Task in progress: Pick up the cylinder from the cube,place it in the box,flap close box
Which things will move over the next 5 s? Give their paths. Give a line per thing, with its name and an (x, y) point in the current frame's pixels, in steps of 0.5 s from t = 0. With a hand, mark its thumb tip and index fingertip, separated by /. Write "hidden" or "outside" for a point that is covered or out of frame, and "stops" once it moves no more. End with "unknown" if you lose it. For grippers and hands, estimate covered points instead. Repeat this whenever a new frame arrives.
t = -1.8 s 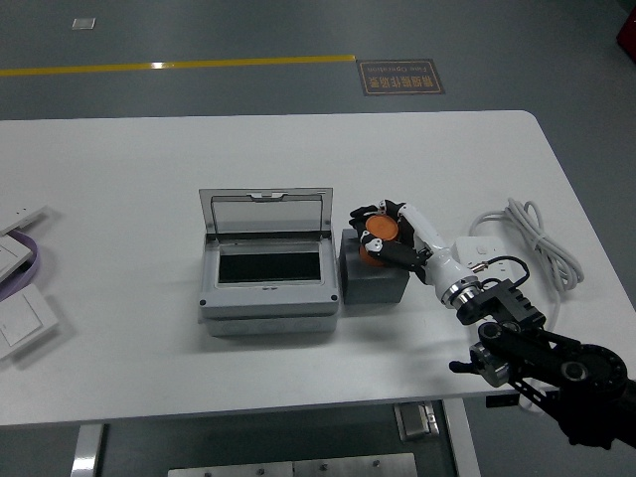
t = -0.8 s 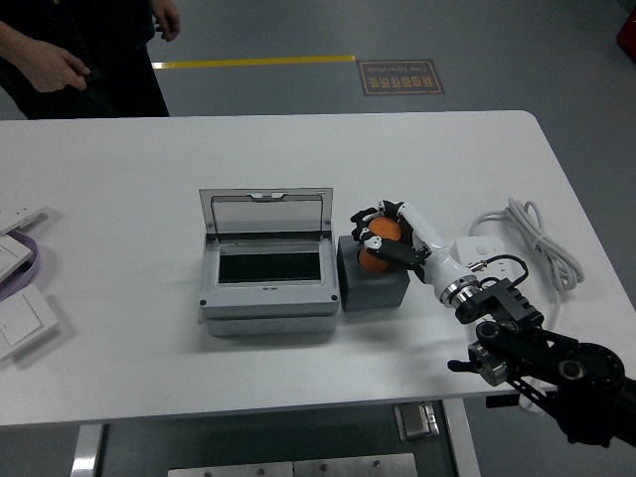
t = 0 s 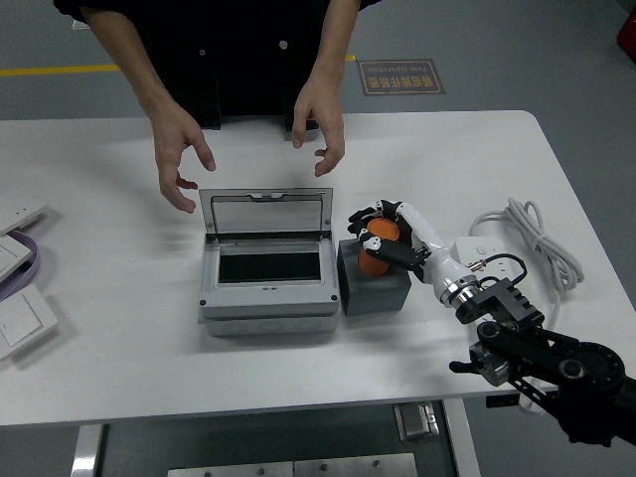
orange cylinder: (379, 247) (378, 250) (377, 250) (378, 250) (379, 249) (381, 234) (338, 213) (270, 233) (270, 254) (272, 258) (271, 263)
black and white robot hand: (360, 236)/(349, 220) (354, 241)/(346, 212) (352, 248)/(343, 219) (354, 247)/(345, 219) (357, 244)/(347, 222) (359, 224)/(351, 208) (305, 206)/(294, 189) (222, 236)/(212, 213) (227, 266)/(217, 232) (234, 274)/(219, 241) (234, 275)/(220, 247)
human hand on the left: (213, 169)/(193, 211) (238, 186)/(203, 235) (235, 190)/(204, 236) stops
human hand on the right: (297, 146)/(317, 175) (299, 188)/(336, 235) stops

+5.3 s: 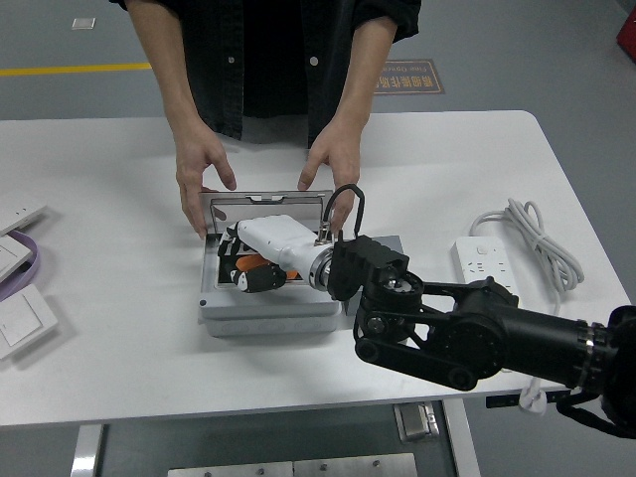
transparent hinged box lid: (266, 214) (266, 213) (266, 214) (266, 214) (265, 229) (267, 261) stops
black and white robot hand: (232, 275)/(220, 249) (205, 253)/(207, 223) (223, 184)/(232, 152) (244, 197)/(250, 174) (248, 222)/(250, 199) (250, 254)/(252, 233) (280, 226)/(282, 211) (377, 159)/(377, 144) (459, 163)/(450, 141) (450, 187)/(443, 166) (451, 163)/(447, 150)
human hand on the left: (233, 190)/(204, 237) (232, 190)/(204, 237) (232, 189)/(204, 237) (232, 190)/(204, 237) (232, 194)/(204, 239) (194, 165)/(163, 197) (85, 93)/(75, 103) (32, 111)/(23, 119) outside outside outside
human hand on the right: (302, 190)/(335, 235) (302, 189)/(336, 235) (303, 188)/(335, 236) (304, 189)/(335, 236) (309, 188)/(340, 232) (300, 169)/(335, 198) (278, 90)/(290, 95) outside outside outside outside

